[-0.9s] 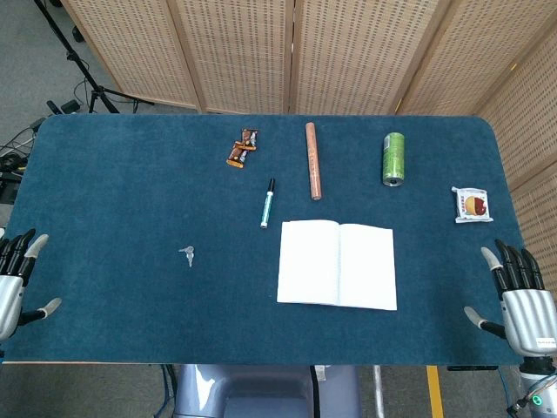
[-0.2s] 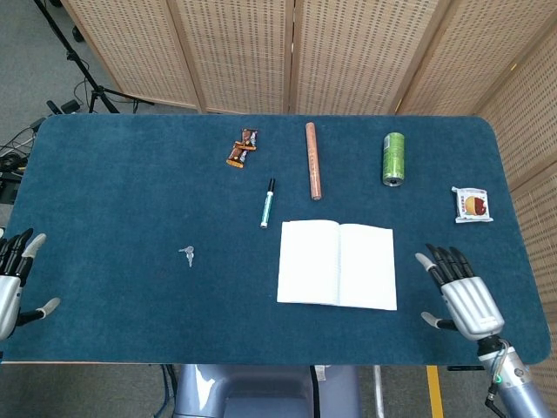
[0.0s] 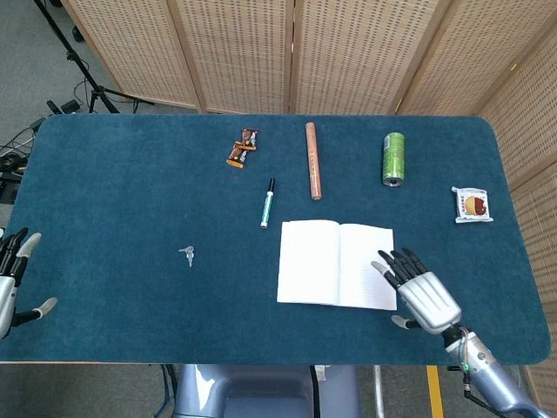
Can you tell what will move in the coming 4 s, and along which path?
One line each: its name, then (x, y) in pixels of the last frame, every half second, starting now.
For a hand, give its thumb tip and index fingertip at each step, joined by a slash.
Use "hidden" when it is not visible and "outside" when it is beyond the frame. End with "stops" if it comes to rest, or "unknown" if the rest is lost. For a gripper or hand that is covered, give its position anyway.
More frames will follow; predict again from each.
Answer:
notebook with white pages: (337, 265) (337, 265) (337, 265) (337, 263) (339, 262) (340, 261) (339, 260) (343, 256) (367, 240)
right robot hand: (393, 318)/(372, 263) (357, 306)/(331, 259) (329, 306)/(304, 266) (317, 300)/(294, 269) (312, 297)/(291, 270) (311, 295)/(290, 268) (309, 291)/(292, 269) (314, 280)/(301, 257) (353, 265)/(356, 240)

